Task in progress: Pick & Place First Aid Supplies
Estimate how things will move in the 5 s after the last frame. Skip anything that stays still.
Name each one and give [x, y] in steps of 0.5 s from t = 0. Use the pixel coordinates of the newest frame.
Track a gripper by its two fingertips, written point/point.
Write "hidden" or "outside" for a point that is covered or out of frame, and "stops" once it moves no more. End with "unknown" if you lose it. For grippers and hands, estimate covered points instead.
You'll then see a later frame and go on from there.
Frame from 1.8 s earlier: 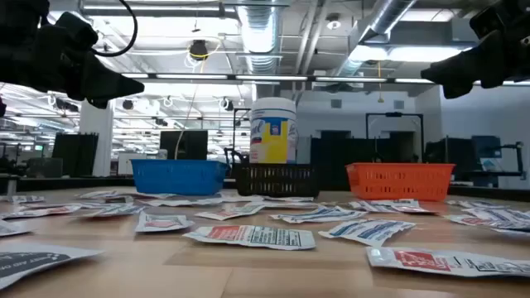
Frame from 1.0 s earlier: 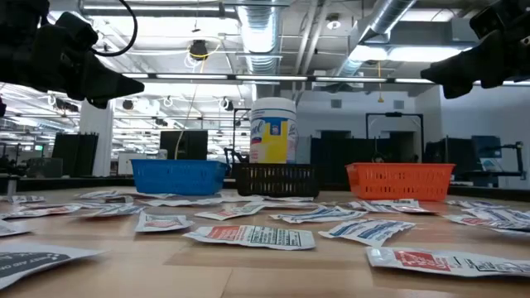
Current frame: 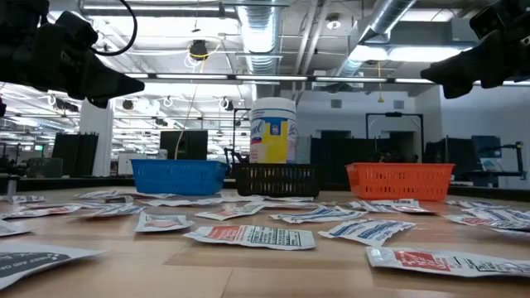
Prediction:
robot's left gripper: [145, 88]/[144, 88] [145, 87]/[144, 87] [145, 87]/[145, 86] [145, 84]/[145, 83] [148, 50]/[148, 50] [159, 43]/[159, 43] [188, 58]/[193, 60] [184, 44]/[189, 45] [188, 45]/[191, 43] [186, 71]/[185, 65] [175, 138]/[178, 136]
robot's right gripper: [430, 69]/[422, 74] [430, 69]/[422, 74] [430, 69]/[422, 74] [430, 69]/[422, 74] [430, 69]/[422, 74] [430, 69]/[422, 74] [430, 69]/[422, 74] [430, 69]/[422, 74] [429, 69]/[421, 75] [423, 26]/[417, 34] [425, 8]/[419, 16]

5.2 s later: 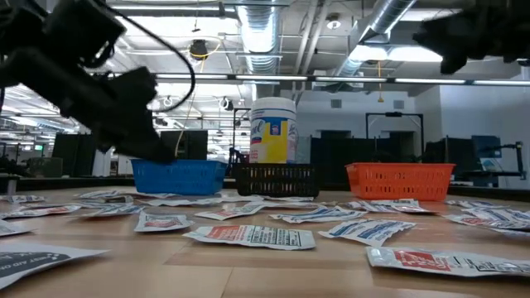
white first aid packet: [155, 195] [154, 195] [160, 184] [178, 151] [187, 138] [184, 155] hidden hidden hidden hidden hidden
robot's left gripper: [170, 165]/[174, 163] [158, 195]/[163, 195] [161, 195]/[161, 195] [198, 138]/[198, 138] [194, 144]/[196, 144] [202, 117]/[208, 115] [172, 120]/[176, 117] [116, 166]/[123, 165] [97, 183]/[104, 183] [102, 184]/[109, 184] [99, 197]/[105, 198]
robot's right gripper: [418, 30]/[411, 40] [402, 59]/[394, 71] [393, 75]/[387, 82] [381, 97]/[376, 103] [362, 106]/[359, 111] [309, 90]/[307, 95] [278, 113]/[281, 117] [266, 141]/[269, 142] [263, 137]/[266, 138] [263, 136]/[266, 138] [301, 145]/[301, 147]

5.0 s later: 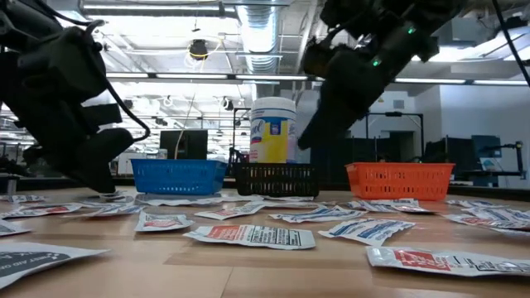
white first aid packet: [101, 195] [114, 182] [169, 137] [173, 152] [176, 175] stops
robot's left gripper: [99, 197]/[105, 198] [134, 176]/[134, 176] [193, 113]/[193, 113] [178, 143]/[180, 143] [202, 120]/[207, 119] [181, 109]/[183, 107] [152, 164]/[151, 165] [129, 183]/[125, 188] [124, 204]/[122, 210] [133, 187]/[133, 187] [142, 190]/[144, 194]
robot's right gripper: [301, 145]/[301, 147] [365, 101]/[359, 105] [380, 136]/[376, 139] [369, 122]/[367, 125] [370, 121]/[367, 124] [369, 118]/[366, 122] [377, 113]/[372, 119] stops

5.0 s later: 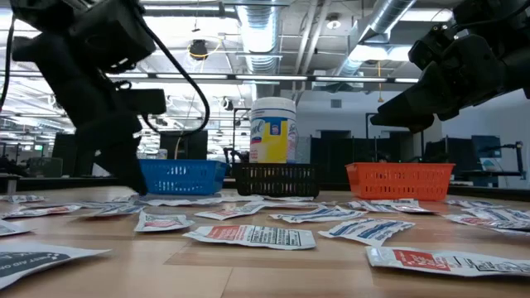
small red and white packet: [123, 199] [120, 199] [118, 199] [129, 198] [205, 136] [282, 105] [342, 87] [348, 77] [353, 80] [356, 96] [360, 113]
white first aid packet: [182, 202] [182, 202] [182, 202] [182, 202] [201, 203] [206, 203] stops
robot's left gripper: [142, 190]/[144, 194] [136, 187]/[136, 188] [119, 198]/[120, 200] [125, 204]/[125, 205] [211, 140]/[211, 140] [289, 75]/[289, 75] [333, 75]/[333, 75] [334, 68]/[335, 68] [341, 61]/[341, 61] [339, 63]/[340, 63] [322, 96]/[327, 97]
robot's right gripper: [378, 112]/[371, 120] [377, 111]/[371, 120] [377, 112]/[371, 121] [377, 111]/[371, 120] [369, 113]/[366, 121] [359, 87]/[358, 99] [361, 72]/[358, 83] [359, 73]/[357, 84] [357, 69]/[355, 79] [357, 76]/[357, 76] [363, 109]/[363, 109]

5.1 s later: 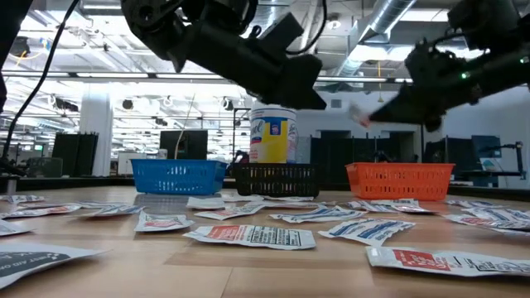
small red and white packet: [360, 117] [401, 169] hidden hidden hidden hidden hidden hidden hidden hidden hidden
white first aid packet: [206, 203] [206, 203] [206, 203] [206, 203] [206, 203] [204, 199] [217, 139] [195, 146] [173, 160] [176, 175] hidden
robot's left gripper: [318, 105]/[324, 107] [301, 108]/[308, 109] [269, 91]/[275, 88] [210, 168]/[214, 171] [199, 189]/[204, 193] [198, 210]/[200, 211] [220, 128]/[220, 128] [192, 130]/[193, 130] [171, 151]/[178, 154] [173, 161]/[182, 163] [168, 170]/[176, 171]
robot's right gripper: [371, 120]/[371, 120] [407, 162]/[408, 162] [386, 133]/[389, 136] [380, 122]/[379, 127] [369, 123]/[369, 128] [366, 122]/[366, 127] stops

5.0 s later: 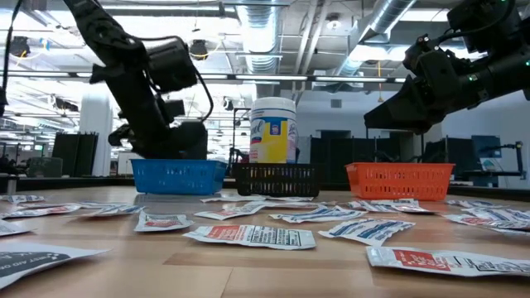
white first aid packet: [234, 198] [234, 198] [234, 198] [236, 198] [237, 198] [238, 198] [238, 198] [246, 196] [249, 159] [216, 127] [189, 152]
robot's left gripper: [168, 170]/[176, 171] [200, 162]/[206, 161] [223, 115]/[226, 111] [222, 196]/[230, 202] [227, 196]/[228, 197] [236, 184]/[237, 184] [225, 152]/[226, 152] [213, 206]/[215, 208] [220, 186]/[220, 186] [200, 127]/[201, 127] [208, 134]/[214, 134]

